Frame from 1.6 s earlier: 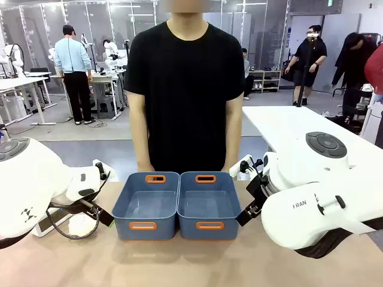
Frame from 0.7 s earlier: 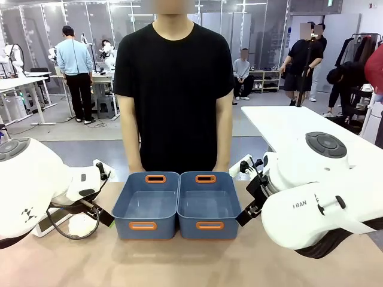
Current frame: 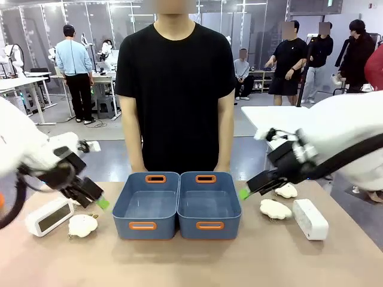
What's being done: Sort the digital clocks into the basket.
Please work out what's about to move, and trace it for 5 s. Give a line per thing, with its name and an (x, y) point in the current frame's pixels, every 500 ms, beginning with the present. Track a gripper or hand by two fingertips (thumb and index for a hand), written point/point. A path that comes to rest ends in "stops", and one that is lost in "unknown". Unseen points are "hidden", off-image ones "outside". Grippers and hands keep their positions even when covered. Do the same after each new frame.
white plush keychain: (285, 189) (285, 189) (285, 189) (285, 189) (284, 190) (273, 173) (257, 144) (223, 160) (185, 187) (155, 209) (155, 208)
left gripper: (107, 207)/(104, 206) outside outside outside outside outside outside outside outside outside (28, 194)/(25, 194)
right gripper: (241, 196)/(244, 198) (289, 195)/(291, 205) (337, 194)/(337, 212) (375, 193)/(374, 218) (373, 194)/(372, 219) stops
hand on the left: (147, 179)/(142, 187) (148, 179)/(143, 187) (149, 179)/(144, 187) (150, 179)/(146, 186) (155, 177)/(150, 186) (160, 177)/(155, 186) (167, 177)/(162, 186) (158, 178)/(152, 187) (145, 179)/(139, 188) (134, 180)/(129, 188) outside
hand on the right: (215, 178)/(220, 187) (217, 176)/(222, 185) (220, 174)/(225, 183) (228, 175)/(236, 183) (260, 189)/(276, 194) (264, 172)/(278, 182) (249, 134)/(255, 154) (215, 150)/(217, 169) (176, 179)/(174, 196) (150, 193)/(147, 207) (177, 150)/(182, 156)

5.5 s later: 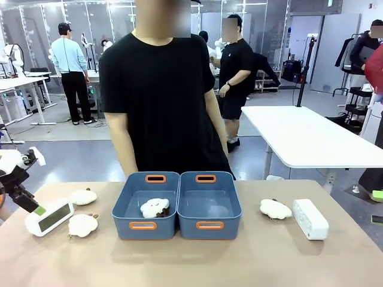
white digital clock: (50, 217) (50, 217) (50, 217) (44, 213) (33, 205) (19, 188) (25, 182) hidden hidden hidden hidden
white plush keychain: (83, 197) (83, 197) (83, 197) (83, 197) (83, 197) (83, 197) (83, 197) (111, 202) (140, 206) (163, 210) (164, 210)
left gripper: (44, 213)/(41, 212) (53, 211)/(50, 210) (54, 220)/(46, 213) (48, 218)/(37, 209) (37, 212)/(28, 204) (19, 194)/(11, 188) (25, 187)/(17, 182) outside outside outside outside
hand on the left: outside outside (168, 176)/(162, 185) (169, 175)/(163, 184) (171, 173)/(166, 182) (144, 179)/(135, 189) (99, 199)/(78, 206) (126, 204)/(110, 210) (152, 208)/(142, 214) (173, 212)/(167, 218) (173, 176)/(170, 184)
hand on the right: (224, 172)/(227, 180) (229, 169)/(229, 178) (232, 175)/(235, 183) (236, 179)/(241, 187) (241, 181)/(246, 188) (228, 178)/(232, 186) (216, 176)/(221, 184) (223, 176)/(228, 184) (231, 177)/(235, 183) (237, 177)/(242, 183) (231, 174)/(236, 181)

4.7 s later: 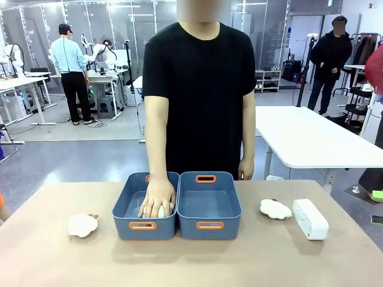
white digital clock: hidden hidden (1, 156) (96, 168) (175, 178) (188, 178) (200, 179) (206, 197) (204, 210) stops
white plush keychain: (275, 209) (275, 209) (275, 209) (275, 209) (275, 209) (275, 209) (275, 209) (275, 209) (275, 209) (271, 203) (260, 187)
left gripper: outside outside outside outside (181, 184)/(174, 178) (194, 184)/(187, 178) (206, 185)/(200, 178) (213, 191)/(201, 185) (216, 194)/(198, 188) (211, 185)/(193, 182) (194, 165)/(179, 170)
hand on the left: (173, 212)/(167, 218) (173, 153)/(172, 162) (136, 181)/(132, 189) outside outside outside outside outside outside outside outside
hand on the right: (239, 176)/(244, 182) (226, 173)/(231, 181) (224, 171)/(230, 180) (223, 172)/(228, 181) (223, 173)/(228, 181) (228, 176)/(233, 183) (234, 178)/(239, 185) (239, 175)/(244, 179) (250, 178)/(257, 183) (256, 180)/(265, 188) (248, 173)/(256, 182)

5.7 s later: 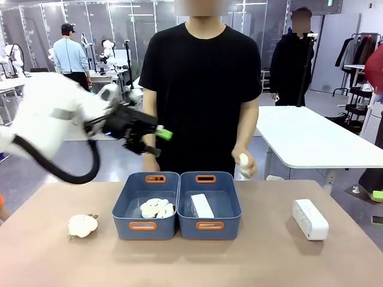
white digital clock: (311, 219) (311, 219) (311, 219) (311, 219) (311, 219) (311, 219) (311, 219) (311, 219) (311, 219) (306, 220) (310, 209)
white plush keychain: (245, 165) (175, 156) (149, 194) (142, 200) stops
left gripper: (171, 136)/(159, 154) (84, 127)/(82, 153) outside outside outside outside outside outside outside outside outside
right gripper: (373, 194)/(372, 219) (373, 194)/(372, 219) (373, 194)/(372, 219) (373, 194)/(372, 219) (357, 193)/(365, 210) (330, 191)/(353, 194) (312, 204)/(340, 203) (299, 214)/(329, 215) (291, 223)/(322, 220) (296, 227)/(316, 224) (301, 215)/(318, 213)
hand on the left: (159, 171)/(154, 181) (148, 173)/(143, 182) (138, 171)/(133, 180) (143, 172)/(139, 181) (151, 175)/(146, 185) (158, 180)/(153, 188) outside outside (142, 174)/(136, 181) (94, 190)/(82, 199) (97, 212)/(80, 229)
hand on the right: (238, 161)/(244, 173) (168, 152)/(168, 159) (140, 185)/(135, 200) (152, 161)/(147, 173) (187, 154)/(185, 163) (230, 170)/(231, 176) (232, 172)/(234, 177) (236, 172)/(239, 176) (246, 179)/(251, 184) (237, 179)/(242, 186) (219, 176)/(224, 184)

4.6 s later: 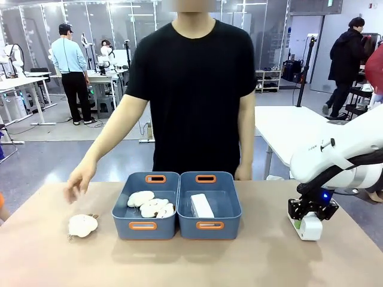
white digital clock: (305, 221) (311, 206) (307, 165) (304, 145) (366, 158) (319, 158) (250, 156) (220, 175) (217, 182) (219, 199) (220, 205)
white plush keychain: (83, 225) (90, 224) (118, 179) (159, 200) stops
right gripper: (297, 228)/(315, 225) (302, 212)/(319, 210) (297, 163)/(311, 168) (296, 137)/(308, 147) (361, 158)/(371, 165) (313, 161)/(324, 165) (243, 162)/(256, 163) (213, 185)/(229, 181) (210, 192)/(225, 188) (211, 198)/(227, 194) (208, 194)/(231, 192)
hand on the left: (84, 193)/(71, 203) (101, 217)/(82, 235) (126, 173)/(111, 193) (166, 193)/(158, 209) (172, 195)/(162, 211) (174, 184)/(165, 197) (168, 173)/(162, 182) (150, 177)/(145, 186) (158, 175)/(153, 184) (168, 173)/(163, 182) (159, 175)/(154, 183)
hand on the right: (235, 179)/(240, 186) (215, 175)/(220, 184) (214, 175)/(218, 184) (226, 174)/(230, 182) (236, 176)/(241, 183) (234, 175)/(239, 182) (226, 171)/(231, 180) (227, 173)/(232, 181) (233, 175)/(238, 183) (244, 179)/(248, 185) outside

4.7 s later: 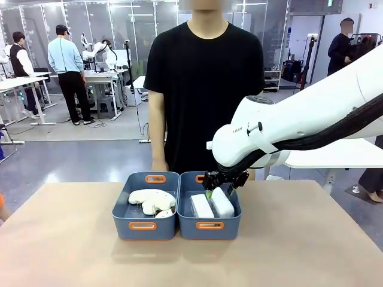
right gripper: (208, 197)/(230, 194) (208, 192)/(232, 190) (208, 193)/(232, 191) (207, 195)/(232, 192) (219, 185)/(245, 185) (221, 182)/(248, 184) (221, 181)/(248, 184) (229, 181)/(254, 189) (272, 188)/(285, 207) (328, 197)/(327, 225) (356, 198)/(351, 228)
hand on the left: (168, 173)/(163, 182) (153, 176)/(148, 184) stops
hand on the right: (244, 179)/(248, 185) outside outside outside (220, 176)/(225, 184) stops

